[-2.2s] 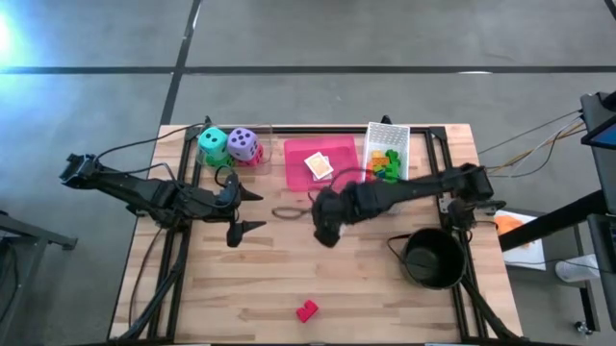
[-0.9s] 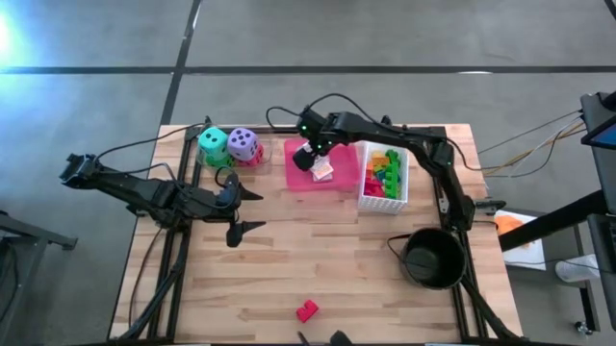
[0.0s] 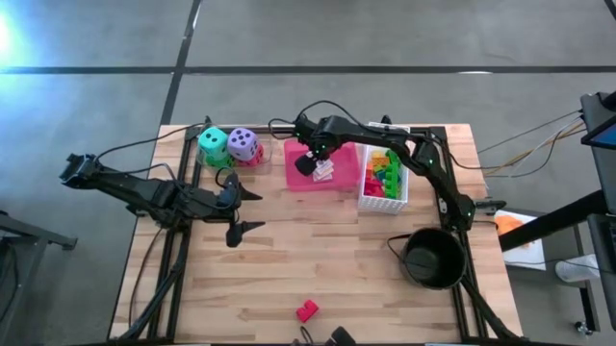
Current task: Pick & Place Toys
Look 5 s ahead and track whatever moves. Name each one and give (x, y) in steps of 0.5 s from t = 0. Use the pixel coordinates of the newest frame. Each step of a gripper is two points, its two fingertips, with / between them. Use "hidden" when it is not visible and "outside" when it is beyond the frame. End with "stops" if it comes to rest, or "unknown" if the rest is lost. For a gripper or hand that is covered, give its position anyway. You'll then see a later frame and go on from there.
robot's left gripper: (263, 199)/(265, 223) (263, 199)/(265, 223) (262, 199)/(265, 223) (270, 207)/(272, 231) (291, 232)/(290, 257) (299, 255)/(298, 280) (300, 277)/(300, 301) (312, 286)/(317, 311) (314, 297)/(320, 322) (306, 292)/(313, 316) (296, 289)/(306, 311)
robot's right gripper: (311, 166)/(322, 156) (309, 168)/(324, 155) (310, 166)/(323, 154) (314, 165)/(328, 150) (342, 186)/(358, 171) (343, 207)/(356, 192) (337, 214)/(350, 197) (339, 221)/(350, 202) (354, 238)/(363, 217) (359, 251)/(367, 229) (360, 252)/(367, 230)

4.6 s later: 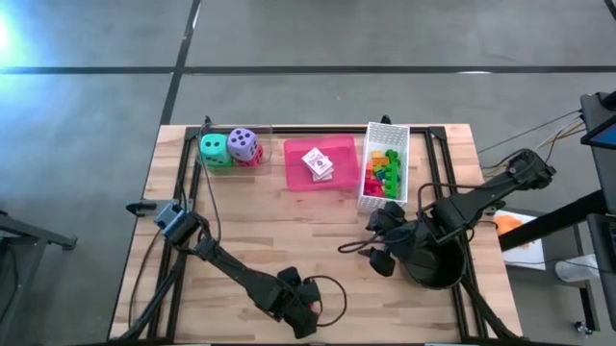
red toy block: (307, 310) (305, 307) (304, 302) (313, 290) (326, 294) (328, 296) (330, 297) (332, 296) (332, 294) (334, 285) (346, 254)
robot's left gripper: (304, 289)/(312, 313) (295, 289)/(304, 310) (295, 294)/(299, 304) (312, 279)/(315, 291) (333, 287)/(333, 302) (332, 289)/(332, 304) (337, 288)/(336, 303) (339, 288)/(338, 304) (340, 285)/(339, 300) (335, 274)/(335, 309) (315, 261)/(320, 289)
robot's right gripper: (360, 252)/(367, 230) (360, 252)/(367, 230) (358, 254)/(365, 231) (352, 282)/(352, 254) (338, 290)/(338, 259) (347, 310)/(340, 276) (337, 309)/(333, 275) (329, 307)/(327, 283) (329, 300)/(328, 284) (330, 293)/(329, 278) (341, 262)/(343, 249)

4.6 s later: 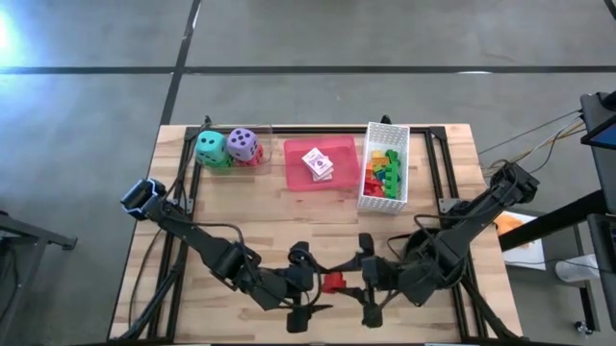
red toy block: (334, 283) (348, 247) (363, 212) (377, 177) (377, 178) hidden hidden (375, 179) stops
robot's left gripper: (333, 274)/(334, 306) (311, 258)/(316, 286) (305, 250)/(312, 278) (288, 234)/(296, 260) (267, 211)/(275, 234) (259, 206)/(266, 230) (249, 196)/(256, 220) (239, 185)/(248, 205) (235, 184)/(242, 203) (232, 184)/(239, 202) (237, 193)/(241, 212)
robot's right gripper: (331, 289)/(330, 275) (346, 250)/(348, 238) (371, 195)/(378, 187) (386, 168)/(395, 162) (381, 176)/(389, 171) (375, 179)/(383, 174) (372, 181)/(382, 175) (373, 179)/(383, 172) (373, 177)/(384, 170) (373, 191)/(375, 188) (364, 216)/(364, 215)

